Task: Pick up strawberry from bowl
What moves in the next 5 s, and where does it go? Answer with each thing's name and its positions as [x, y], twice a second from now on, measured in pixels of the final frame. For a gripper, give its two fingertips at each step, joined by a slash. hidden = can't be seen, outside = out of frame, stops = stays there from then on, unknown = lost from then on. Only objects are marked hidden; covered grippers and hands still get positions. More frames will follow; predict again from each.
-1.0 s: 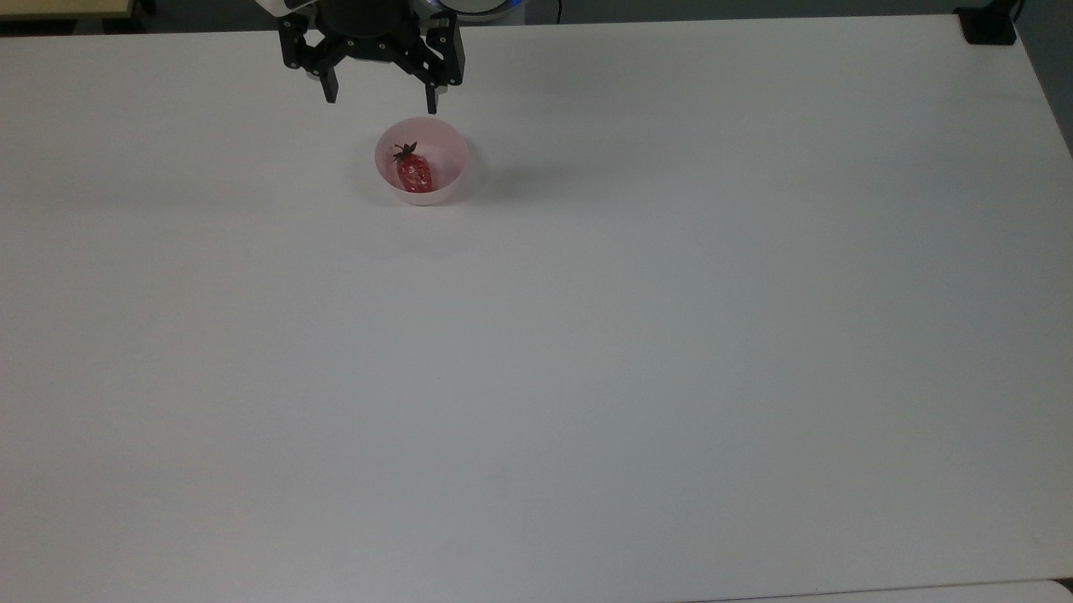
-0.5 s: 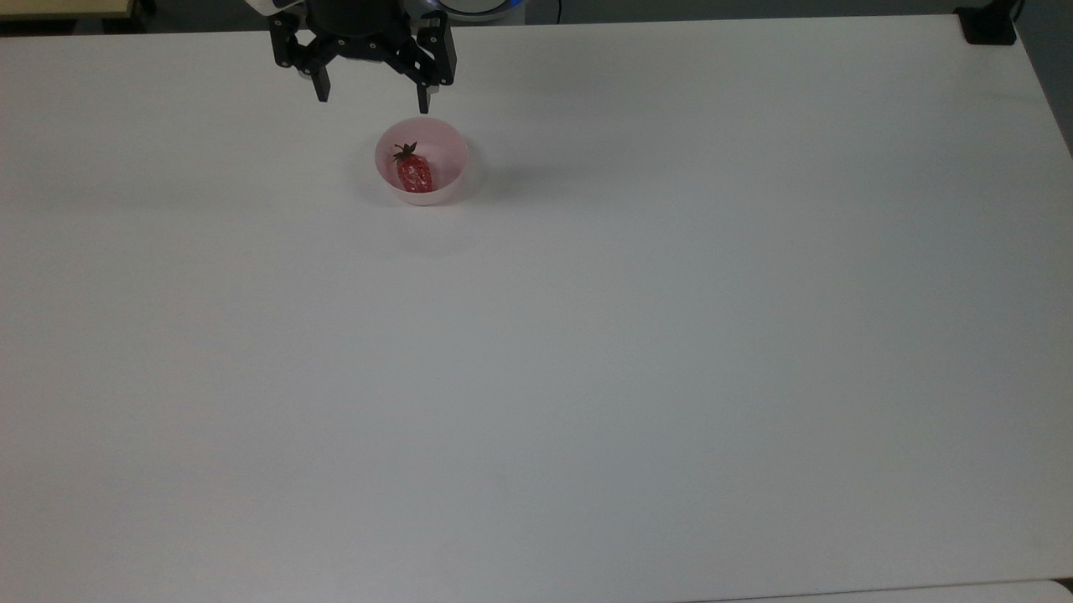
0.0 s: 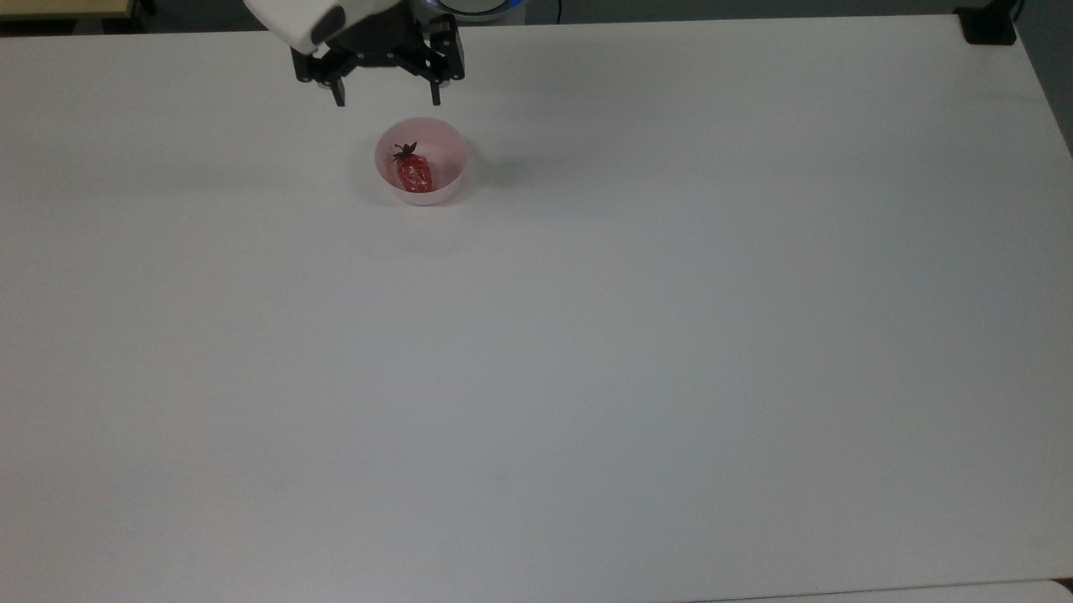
red toy strawberry: [412, 169] [412, 169] hidden hidden [424, 161] [418, 159] hidden hidden hidden [429, 142] [325, 132]
gripper: [347, 97]/[431, 95] [379, 143]/[434, 129] [391, 171]/[432, 147] [395, 176]/[438, 148] [383, 154]/[428, 124] [412, 150]/[461, 127] [420, 150]/[467, 128] [420, 158]/[460, 136] [423, 154]/[449, 139] [421, 145]/[444, 133] [346, 112]/[374, 99]

